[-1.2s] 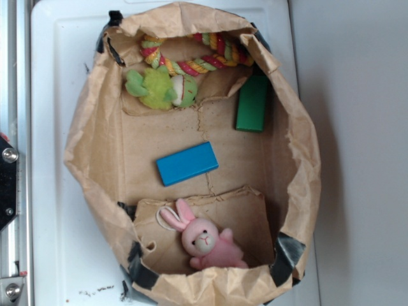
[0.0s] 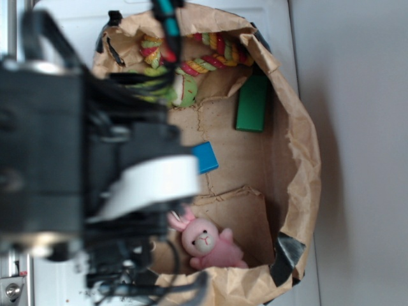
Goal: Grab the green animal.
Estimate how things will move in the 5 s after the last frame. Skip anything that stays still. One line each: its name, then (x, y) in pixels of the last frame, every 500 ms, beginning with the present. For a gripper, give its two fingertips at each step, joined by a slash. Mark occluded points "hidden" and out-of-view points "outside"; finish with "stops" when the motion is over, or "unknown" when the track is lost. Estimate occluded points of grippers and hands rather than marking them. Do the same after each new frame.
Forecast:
black robot gripper: (140, 233)/(143, 150) (169, 206)/(183, 128) (178, 189)/(198, 113) (171, 182)/(185, 109) (171, 176)/(180, 106) (170, 174)/(177, 105) (170, 173)/(176, 105) (179, 172)/(185, 107) (180, 168)/(186, 106) (172, 158)/(180, 97) (182, 139)/(187, 80)

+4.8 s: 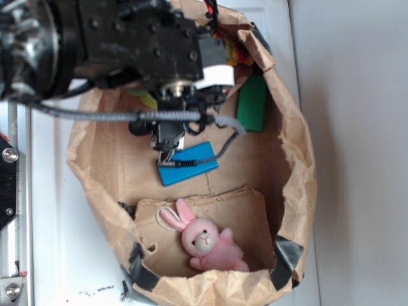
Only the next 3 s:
green plush frog: (161, 89) (161, 89) (161, 90) (160, 92) (159, 93) (151, 102) (140, 101)
black robot gripper: (178, 143)/(185, 83) (186, 133)/(191, 75) (187, 124)/(190, 73) (179, 116)/(184, 78) (175, 110)/(181, 81) (173, 121)/(181, 87) (167, 122)/(172, 84)

